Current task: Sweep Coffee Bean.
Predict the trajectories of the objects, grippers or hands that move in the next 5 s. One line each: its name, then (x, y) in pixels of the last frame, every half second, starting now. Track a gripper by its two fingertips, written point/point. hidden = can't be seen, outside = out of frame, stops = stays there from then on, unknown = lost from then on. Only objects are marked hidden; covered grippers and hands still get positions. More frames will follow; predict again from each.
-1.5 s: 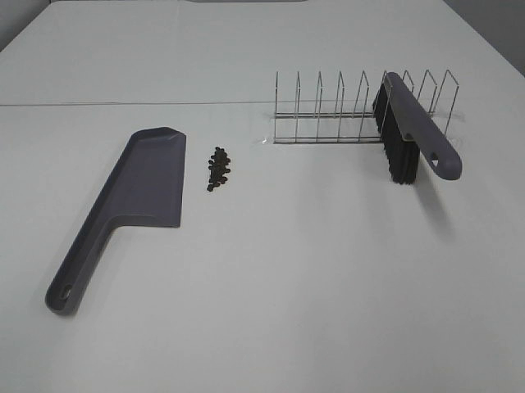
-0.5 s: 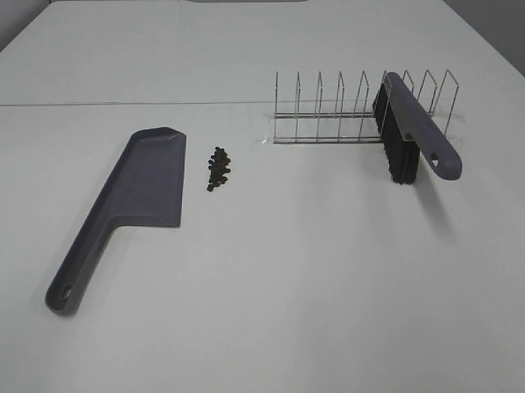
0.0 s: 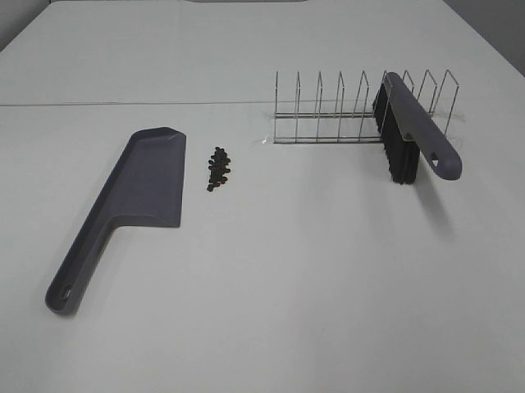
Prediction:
left gripper: outside outside outside outside outside outside outside outside outside (0, 193)/(52, 189) (17, 210)/(68, 207)

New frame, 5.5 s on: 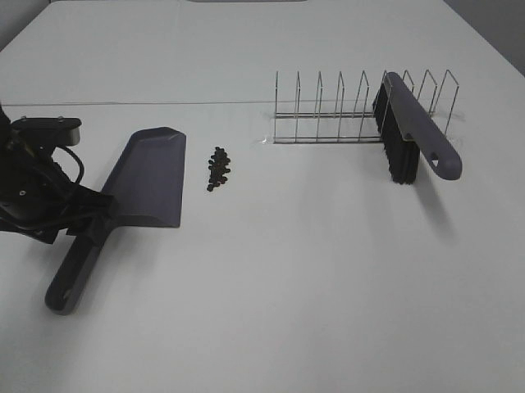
gray dustpan: (128, 203) (128, 203) (125, 206) (109, 151) (98, 125) (97, 130) (97, 131) stops
gray brush with black bristles: (412, 131) (412, 131) (412, 131) (412, 131) (412, 131) (412, 131) (412, 131) (412, 131) (414, 131) (419, 114) (425, 86)
left gripper: (51, 242)/(101, 244) (77, 242)/(109, 244) (76, 244)/(106, 248) (54, 195)/(88, 198) (40, 170)/(76, 174) (38, 173)/(75, 177) stops
right gripper: outside outside outside outside outside outside (441, 85)/(491, 85) (415, 85)/(462, 85) (397, 106)/(434, 104) (398, 103)/(429, 99) (404, 76)/(433, 72)

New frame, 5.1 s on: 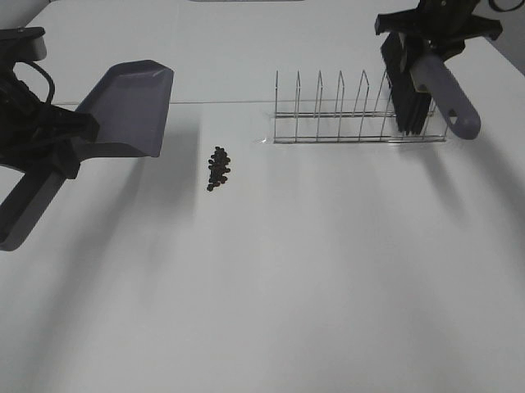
gray dustpan: (97, 135) (99, 146) (116, 199) (135, 210) (135, 209) (134, 209) (133, 209) (133, 210) (128, 217) (126, 221) (125, 224)
gray brush with black bristles: (426, 83) (441, 52) (395, 114) (358, 181) (291, 194) (272, 169) (274, 134) (275, 98) (389, 199) (406, 261) (384, 304)
dark coffee beans: (218, 169) (218, 169) (218, 169) (218, 169) (218, 169) (197, 178) (167, 190) (137, 203) (131, 208) (129, 211) (129, 214)
left gripper: (38, 174)/(74, 178) (39, 183)/(75, 187) (62, 232)/(96, 236) (82, 248)/(114, 251) (83, 246)/(114, 250) (82, 246)/(114, 250) (82, 248)/(113, 251) (81, 249)/(112, 252) (75, 255)/(107, 259) (72, 259)/(104, 263) (70, 262)/(103, 266)
right gripper: (405, 72)/(433, 68) (416, 39)/(449, 34) (357, 104)/(389, 97) (325, 173)/(351, 166) (261, 185)/(285, 176) (242, 159)/(267, 150) (242, 121)/(269, 112) (242, 83)/(271, 75) (345, 174)/(381, 166) (371, 225)/(411, 221) (366, 257)/(408, 259)

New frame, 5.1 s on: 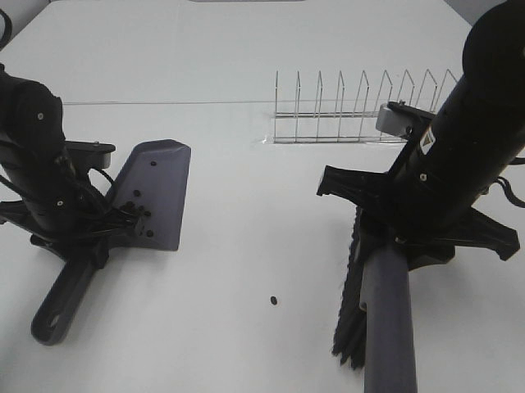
gray brush with black bristles: (378, 315) (347, 344) (282, 321) (199, 262) (232, 234) (316, 212) (388, 185) (379, 196) (351, 224) (297, 219) (243, 188)
right gripper: (364, 266)/(408, 269) (337, 303)/(378, 312) (278, 278)/(315, 289) (205, 221)/(236, 231) (224, 194)/(254, 196) (287, 173)/(317, 168) (348, 153)/(379, 144) (340, 167)/(373, 158) (314, 199)/(344, 190) (262, 201)/(291, 191) (209, 173)/(237, 162)

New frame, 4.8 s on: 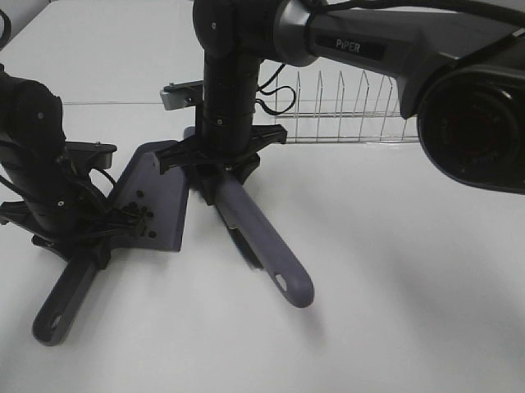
gray dustpan: (126, 225) (127, 225) (127, 225) (128, 224) (130, 223) (131, 222) (134, 218) (142, 198) stops
gray brush with black bristles: (244, 218) (241, 143) (336, 119) (450, 152) (465, 162) (455, 165) (445, 168) (438, 148) (429, 145) (424, 142) (420, 138)
dark coffee beans: (131, 215) (132, 215) (132, 214) (133, 214) (134, 213) (136, 211) (138, 207) (143, 189) stops
left gripper: (71, 264)/(103, 268) (71, 264)/(104, 268) (71, 264)/(104, 268) (73, 263)/(106, 267) (75, 262)/(107, 266) (77, 260)/(109, 265) (80, 257)/(112, 261) (90, 241)/(123, 244) stops
right gripper: (210, 204)/(238, 192) (207, 126)/(236, 116) (299, 98)/(330, 89) (415, 135)/(450, 127) (432, 147)/(466, 140) (424, 152)/(456, 144) (416, 155)/(447, 148) (411, 136)/(442, 130) (404, 128)/(434, 122) (400, 125)/(430, 120) (398, 122)/(428, 117)

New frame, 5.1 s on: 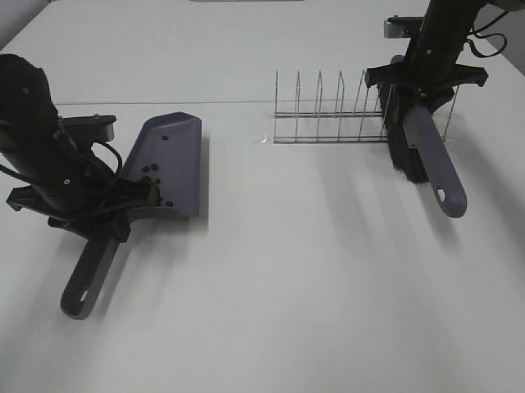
gray dustpan: (144, 196) (144, 196) (145, 196) (163, 206) (171, 216) stops
dark coffee beans: (145, 188) (145, 188) (146, 188) (162, 199) (167, 210) stops
left gripper: (92, 239)/(125, 242) (92, 239)/(125, 241) (92, 238)/(125, 241) (113, 249)/(146, 251) (122, 256)/(157, 258) (104, 238)/(153, 240) outside outside outside outside outside
right gripper: (398, 122)/(427, 117) (397, 125)/(428, 118) (390, 110)/(434, 109) (411, 75)/(461, 75) (442, 95)/(499, 95) (500, 137)/(520, 136) outside outside outside outside outside

